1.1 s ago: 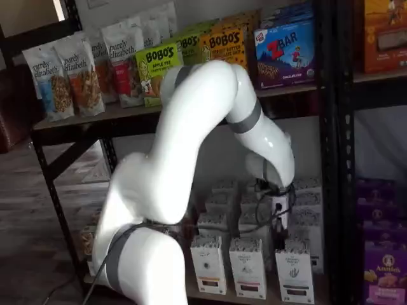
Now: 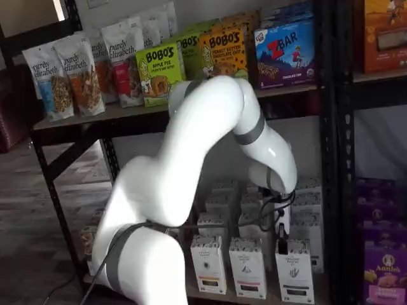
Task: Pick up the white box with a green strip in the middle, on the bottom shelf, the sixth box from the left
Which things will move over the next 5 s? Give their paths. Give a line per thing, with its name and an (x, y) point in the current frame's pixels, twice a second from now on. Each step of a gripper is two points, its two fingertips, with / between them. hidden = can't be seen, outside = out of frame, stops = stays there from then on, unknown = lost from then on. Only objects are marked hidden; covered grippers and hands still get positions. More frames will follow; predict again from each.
white box with green strip: (295, 272) (295, 272) (295, 272) (295, 272) (295, 272) (295, 272) (295, 272) (293, 273) (288, 273) (278, 271) (270, 268)
gripper: (283, 251)/(284, 231) (286, 255)/(286, 234) (287, 259)/(288, 239) (287, 262)/(288, 242) (288, 264)/(288, 246) (287, 262)/(288, 247) (286, 262)/(287, 249) (286, 263)/(286, 250) (280, 263)/(281, 249) (268, 263)/(270, 248) (252, 255)/(254, 238)

